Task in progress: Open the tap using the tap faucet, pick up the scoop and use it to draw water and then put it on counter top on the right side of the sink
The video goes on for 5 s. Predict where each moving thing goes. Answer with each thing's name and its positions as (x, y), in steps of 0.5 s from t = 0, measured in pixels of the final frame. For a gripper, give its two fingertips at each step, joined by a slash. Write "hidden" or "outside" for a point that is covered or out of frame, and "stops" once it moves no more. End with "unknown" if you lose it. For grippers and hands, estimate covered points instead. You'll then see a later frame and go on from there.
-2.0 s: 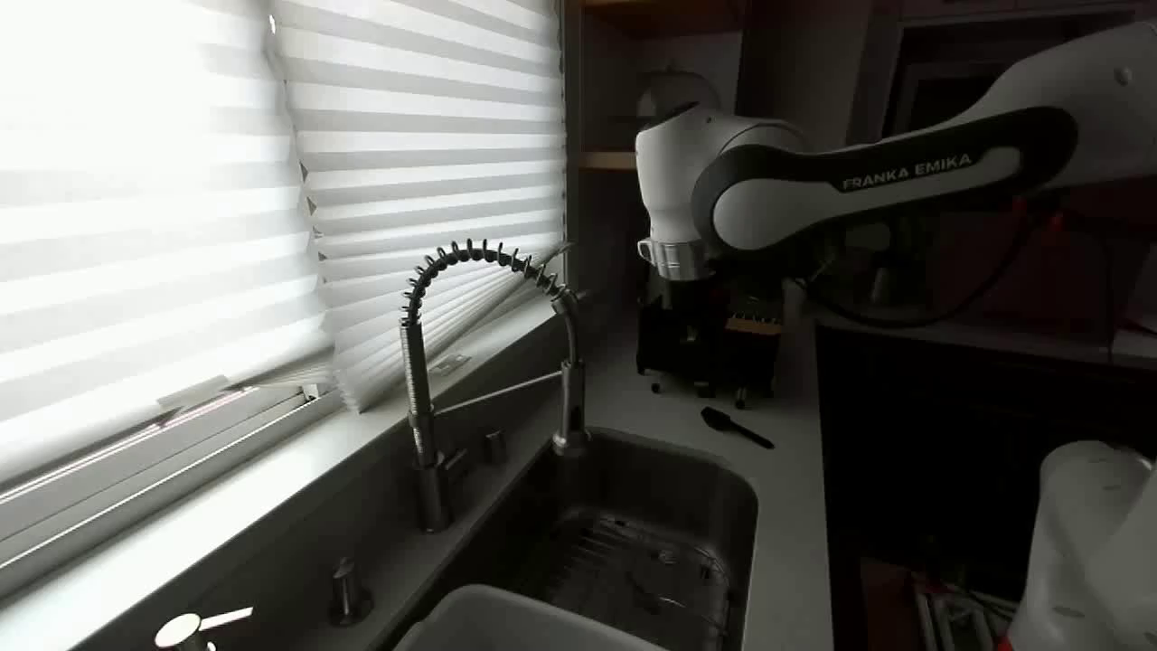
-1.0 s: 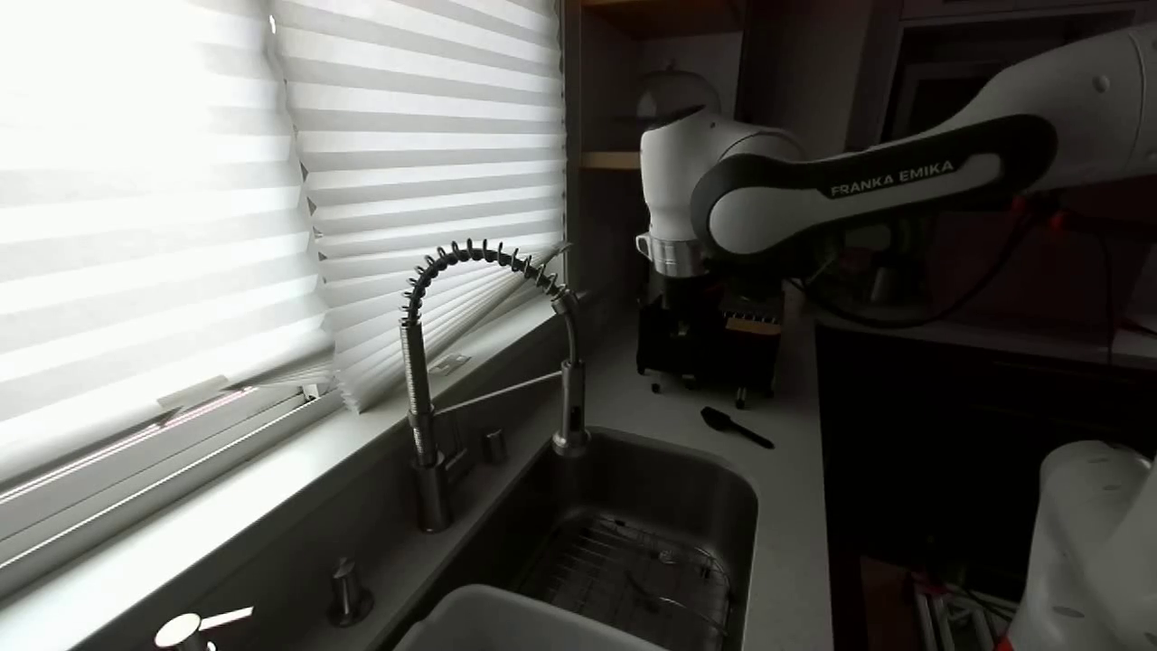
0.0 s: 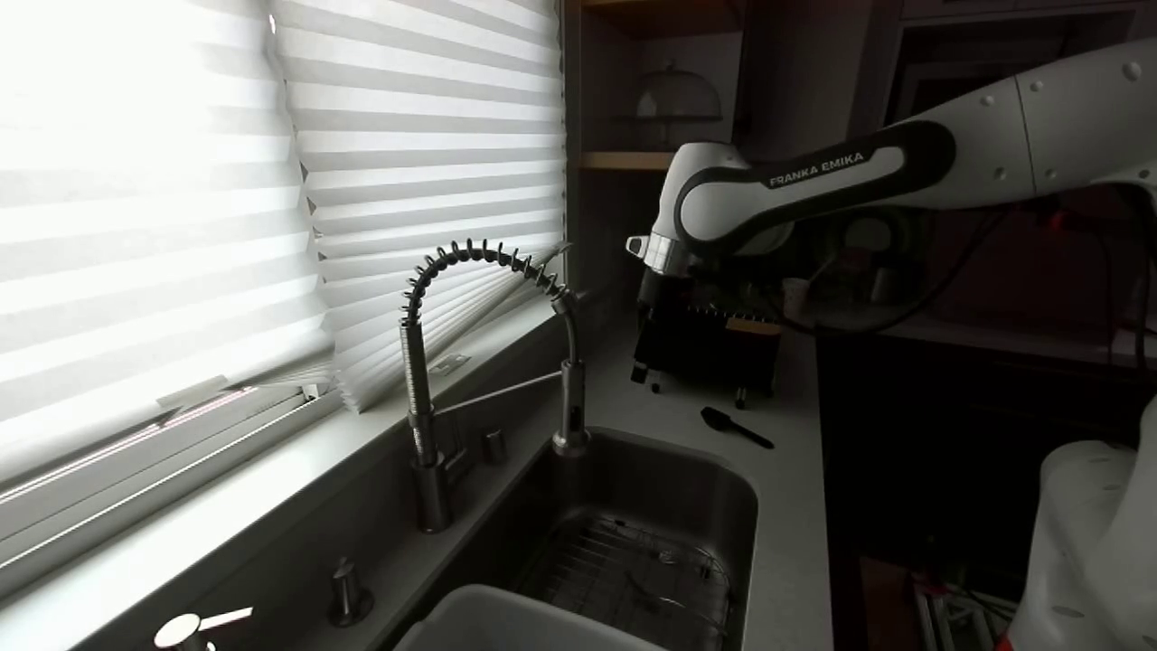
gripper: (648, 361)/(639, 381) (618, 366)/(608, 379) (568, 391)/(561, 399) (533, 400)/(526, 406) (528, 398)/(522, 404) (512, 401)/(505, 400) (499, 412)/(491, 409) (484, 415)/(476, 415) (472, 414)/(463, 417) (466, 415)/(456, 419) (459, 423)/(451, 427)

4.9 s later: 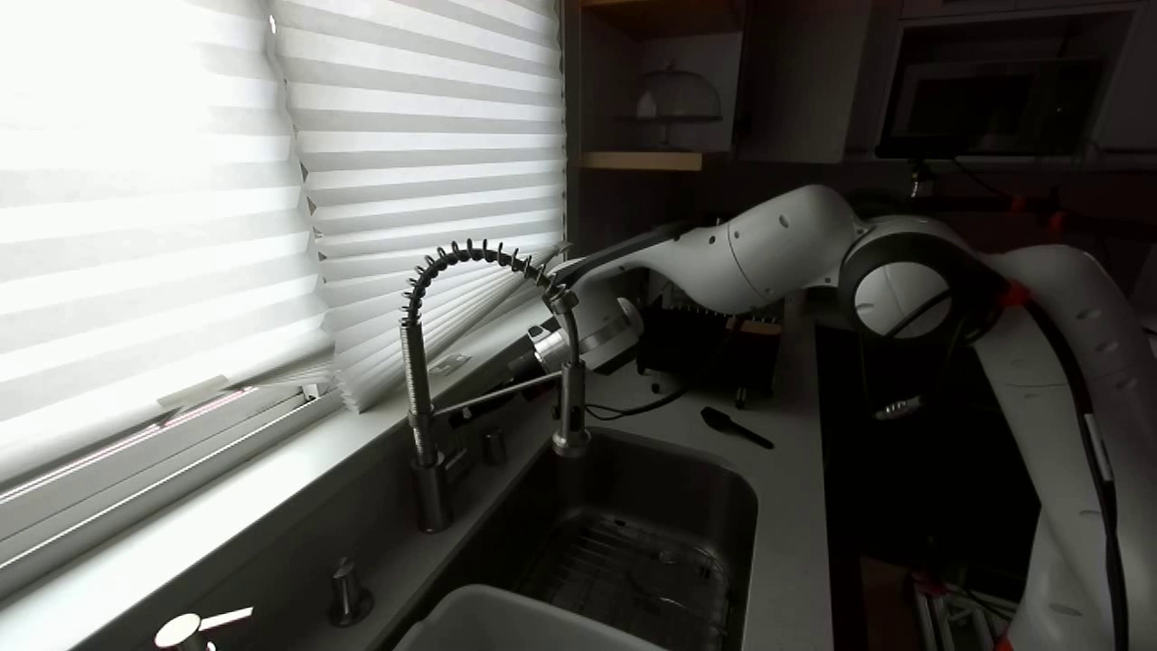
gripper: (461, 422)/(452, 426) (461, 421)/(452, 425) (455, 423)/(449, 426) (456, 423)/(449, 427) (451, 426)/(447, 429) (463, 417)/(453, 421) (475, 417)/(462, 415) (534, 412)/(523, 403) (612, 404)/(606, 396) (628, 407)/(623, 399) (652, 404)/(643, 401)

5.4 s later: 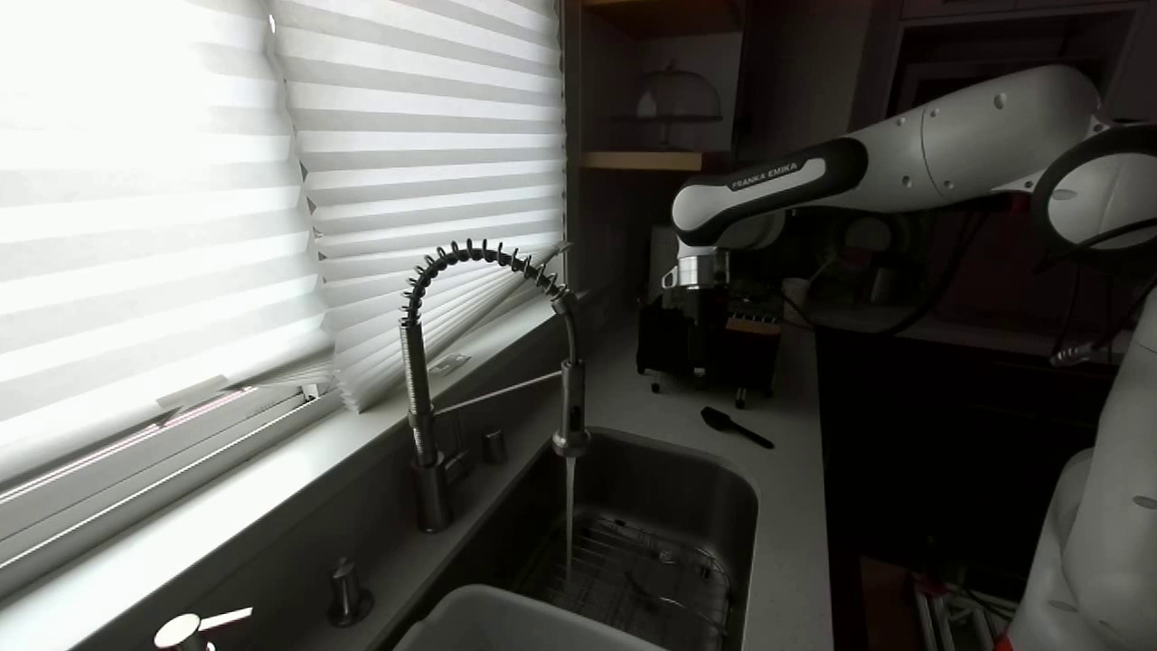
black scoop: (732, 425) (732, 425) (732, 425) (732, 425) (732, 425) (732, 425) (732, 425) (732, 425) (732, 425) (713, 419) (692, 432)
gripper: (711, 384)/(703, 391) (754, 385)/(747, 399) (783, 397)/(776, 414) (784, 396)/(776, 414) (783, 399)/(773, 419) (779, 407)/(764, 428) (765, 415)/(747, 434) (754, 425)/(741, 439) (747, 432)/(742, 438) (731, 425)/(727, 431) (706, 436)/(707, 442)

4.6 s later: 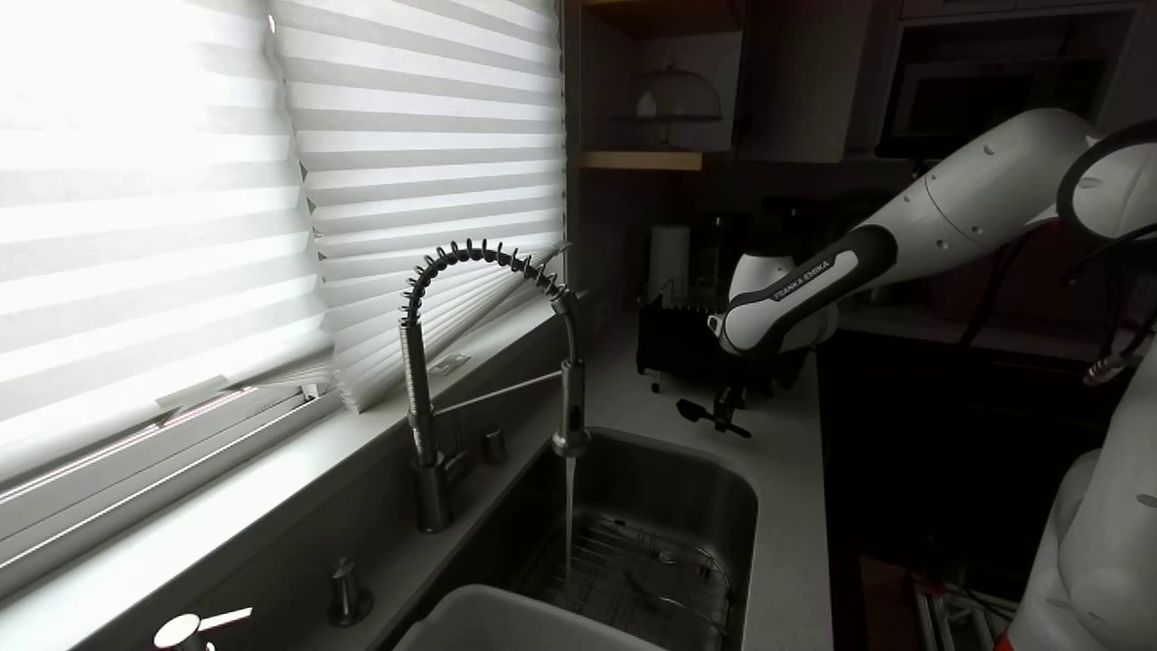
black scoop: (709, 418) (689, 434) (685, 439) (653, 456) (616, 473) (597, 483) (601, 490) (602, 494) (605, 491) (612, 485) (607, 482)
gripper: (725, 424)/(721, 431) (705, 439)/(706, 446) (701, 443)/(704, 449) (667, 458)/(672, 465) (629, 478)/(636, 485) (604, 487)/(612, 494) (606, 494)/(615, 500) (609, 494)/(618, 500) (610, 494)/(620, 500) (625, 488)/(634, 494) (615, 482)/(625, 488)

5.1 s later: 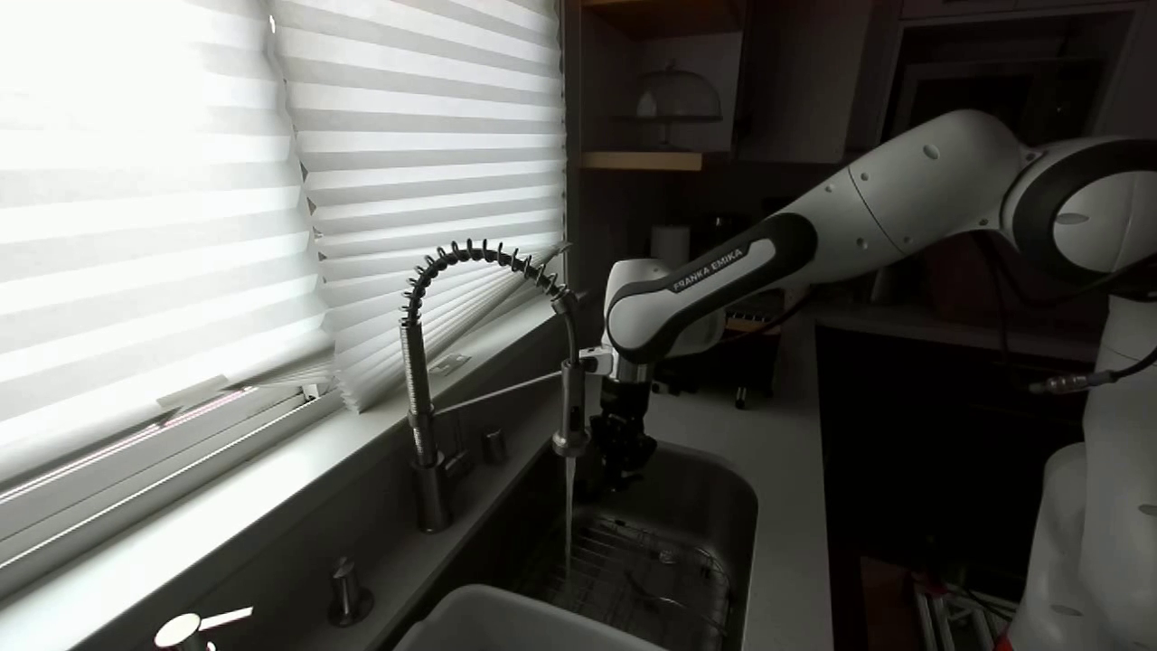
black scoop: (604, 481) (599, 484) (609, 476) (630, 450) (656, 423) (674, 421) (688, 421) stops
gripper: (612, 483)/(622, 489) (610, 480)/(621, 486) (617, 475)/(627, 481) (636, 448)/(644, 455) (675, 415)/(680, 421) (696, 407)/(697, 414) (705, 427)/(704, 434) (709, 431)/(707, 438) (709, 428)/(704, 439) (706, 400)/(695, 422) (703, 349)/(685, 371)

